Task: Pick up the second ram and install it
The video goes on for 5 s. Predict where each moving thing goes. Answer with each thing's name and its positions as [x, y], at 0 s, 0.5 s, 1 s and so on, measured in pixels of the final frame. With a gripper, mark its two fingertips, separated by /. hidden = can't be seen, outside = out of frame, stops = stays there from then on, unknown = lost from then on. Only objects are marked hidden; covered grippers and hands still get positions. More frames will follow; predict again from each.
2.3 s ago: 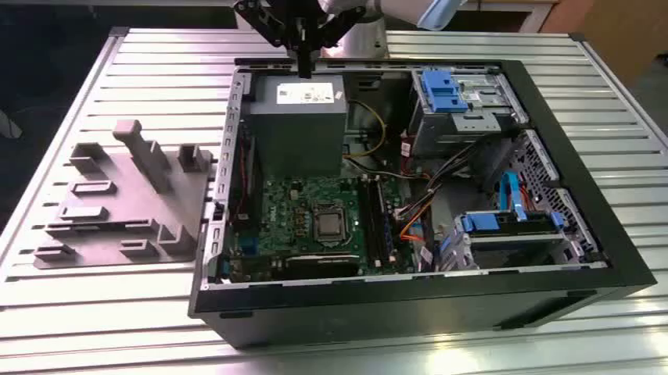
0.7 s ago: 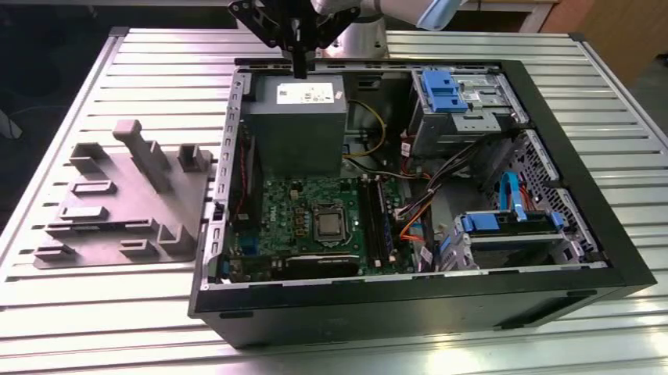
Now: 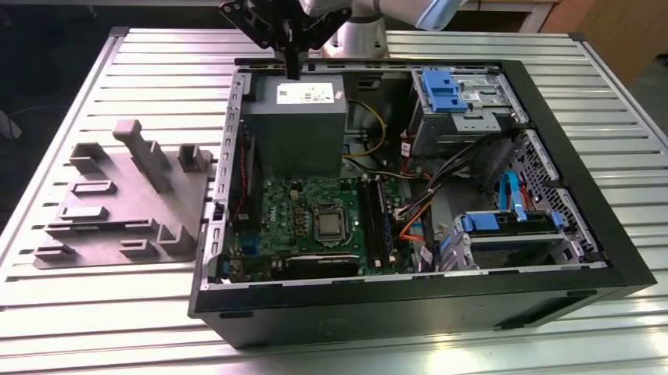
gripper: [294, 88]/[294, 88] [290, 88]/[290, 88] [284, 89]/[284, 89] [277, 90]/[277, 90] [270, 91]/[270, 91] [261, 92]/[261, 92] [249, 93]/[249, 93] [235, 95]/[235, 95] [222, 96]/[222, 96] [209, 98]/[209, 98] [196, 99]/[196, 99]

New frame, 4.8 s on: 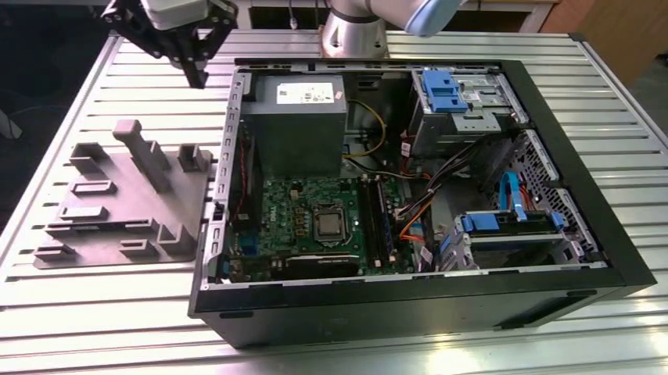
gripper: [201, 99]/[201, 99] [188, 100]/[188, 100] [174, 102]/[174, 102] [162, 104]/[162, 104] [152, 107]/[152, 107] [142, 109]/[142, 109] [135, 113]/[135, 113] [129, 118]/[129, 118] [122, 123]/[122, 123] [115, 128]/[114, 128] [105, 132]/[105, 132]

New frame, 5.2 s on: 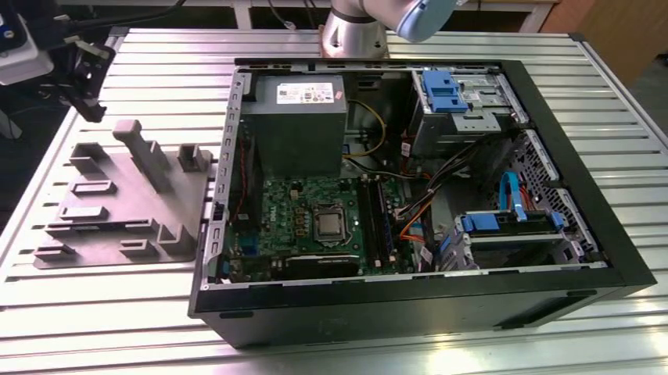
gripper: [102, 135]/[102, 135] [97, 141]/[97, 141] [94, 146]/[93, 146] [92, 152]/[92, 152] [91, 159]/[91, 159] [90, 166]/[90, 166] [89, 173]/[89, 173] [88, 181]/[87, 181] [86, 189]/[86, 189] [86, 195]/[85, 195] [86, 197]/[85, 197]

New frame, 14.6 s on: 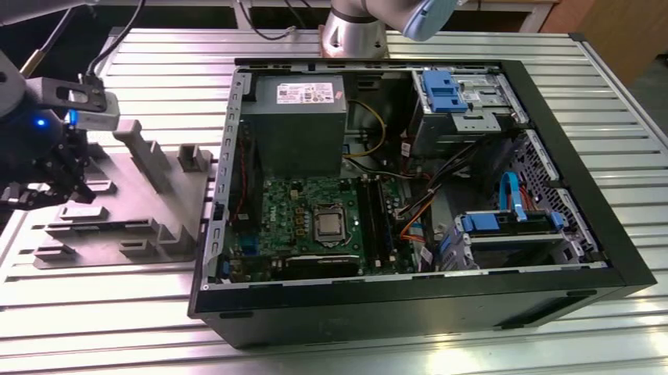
gripper: [92, 215]/[92, 215] [93, 216]/[93, 216] [91, 217]/[91, 218] [90, 221]/[90, 221] [90, 226]/[90, 226] [90, 230]/[90, 230] [91, 232]/[91, 232] [91, 234]/[91, 234] [92, 235]/[92, 235] [92, 235]/[92, 235] [94, 229]/[91, 241]

